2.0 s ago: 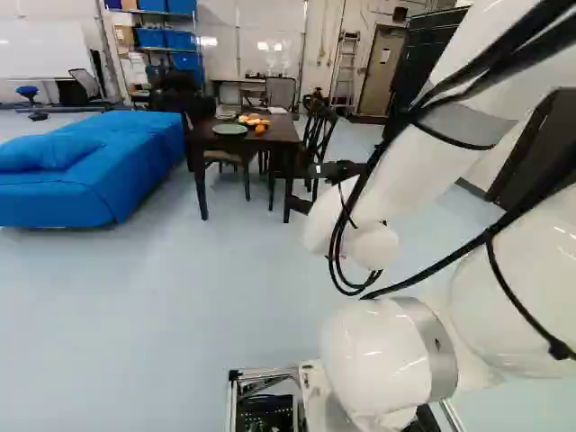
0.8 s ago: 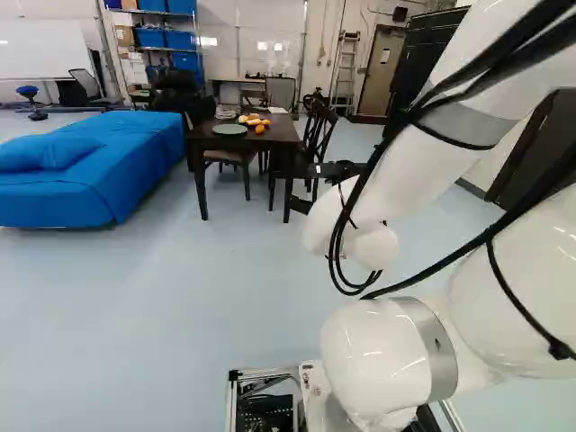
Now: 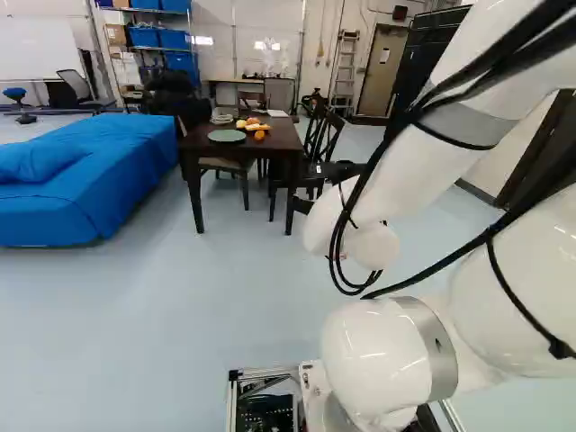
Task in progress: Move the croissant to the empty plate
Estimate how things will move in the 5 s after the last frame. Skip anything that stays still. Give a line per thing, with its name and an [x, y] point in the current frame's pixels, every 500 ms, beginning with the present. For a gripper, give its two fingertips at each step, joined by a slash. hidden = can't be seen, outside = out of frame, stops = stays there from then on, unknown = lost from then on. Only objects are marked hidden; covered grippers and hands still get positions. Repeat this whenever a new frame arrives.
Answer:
golden croissant: [259, 135] [258, 139] [266, 145] [281, 153] [289, 162] [297, 173] [304, 184] [306, 189] hidden hidden hidden
robot's right gripper: [299, 199]/[338, 198] [299, 199]/[338, 198] [299, 199]/[338, 198] [299, 199]/[338, 198] [299, 199]/[338, 198] [299, 199]/[338, 198] [299, 199]/[338, 198] [299, 199]/[338, 198] [299, 199]/[338, 198] [298, 190]/[336, 189] [297, 185]/[334, 184]

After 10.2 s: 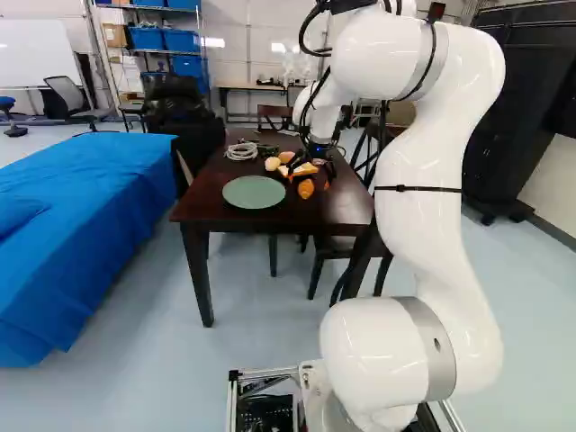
golden croissant: [306, 189] [306, 189] [306, 189] [306, 189] [306, 189] [306, 189] [305, 187] [303, 182] [301, 178] [292, 172] [281, 168]
robot's right gripper: [296, 183]/[327, 190] [295, 185]/[326, 191] [296, 186]/[324, 192] [300, 187]/[320, 191] [303, 188]/[316, 191] [303, 188]/[316, 191] [303, 188]/[316, 191] [303, 182]/[316, 185] [299, 177]/[311, 180] [290, 171]/[303, 173] [278, 168]/[292, 170]

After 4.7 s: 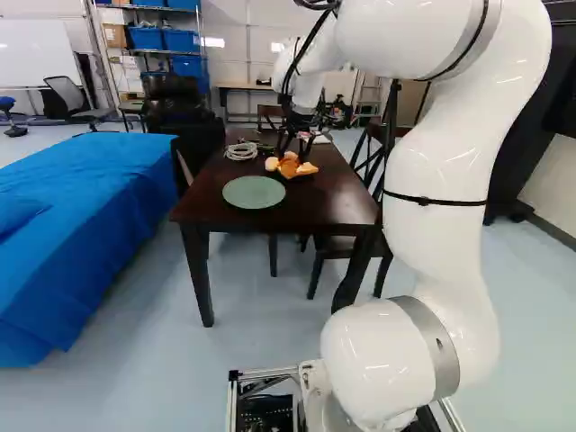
golden croissant: [288, 169] [276, 167] [264, 166] [259, 168] [259, 176] [259, 183] [260, 185] [263, 189] stops
robot's right gripper: [285, 168]/[299, 170] [273, 168]/[287, 169] [260, 166]/[274, 167] [256, 170]/[270, 171] [257, 178]/[270, 179] [257, 185]/[270, 185] [257, 185]/[270, 185] [250, 182]/[277, 183] [247, 181]/[280, 182] [248, 178]/[280, 180] [248, 172]/[283, 174]

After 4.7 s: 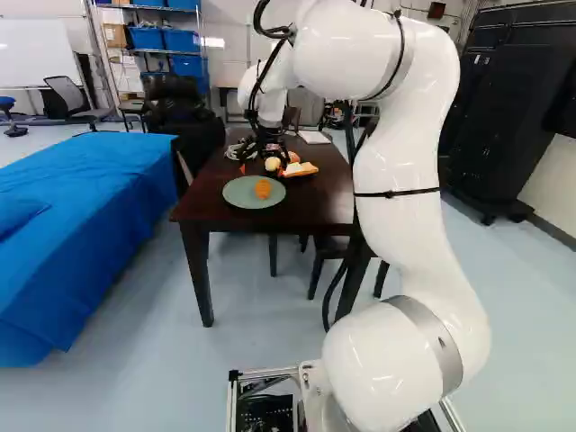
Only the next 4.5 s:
robot's right gripper: [248, 176]/[282, 177] [248, 172]/[283, 174] [249, 172]/[283, 174] [251, 173]/[285, 175] [255, 174]/[289, 176] [261, 176]/[295, 178] [270, 179]/[304, 181] [280, 184]/[315, 185] [288, 190]/[324, 190] [294, 194]/[331, 194]

